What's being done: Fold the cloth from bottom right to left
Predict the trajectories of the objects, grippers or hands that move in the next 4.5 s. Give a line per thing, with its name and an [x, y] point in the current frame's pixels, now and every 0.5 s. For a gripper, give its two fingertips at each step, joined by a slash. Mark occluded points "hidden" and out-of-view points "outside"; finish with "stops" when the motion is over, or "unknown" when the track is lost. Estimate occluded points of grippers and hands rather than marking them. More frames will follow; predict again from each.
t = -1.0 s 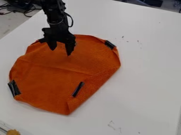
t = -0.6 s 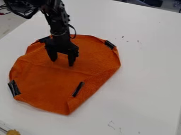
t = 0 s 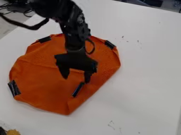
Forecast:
orange cloth: [63, 72] [63, 72] [63, 72] [64, 72] [64, 73] [65, 74] [66, 74] [68, 76] [74, 83] [74, 84]
black robot gripper: [66, 79]/[87, 83] [68, 91]/[88, 93] [72, 92]/[85, 93] [76, 93]/[81, 93] [77, 92]/[82, 92] [78, 91]/[83, 91] [83, 89]/[87, 89] [94, 90]/[98, 90] [102, 99]/[111, 101] [101, 98]/[124, 101]

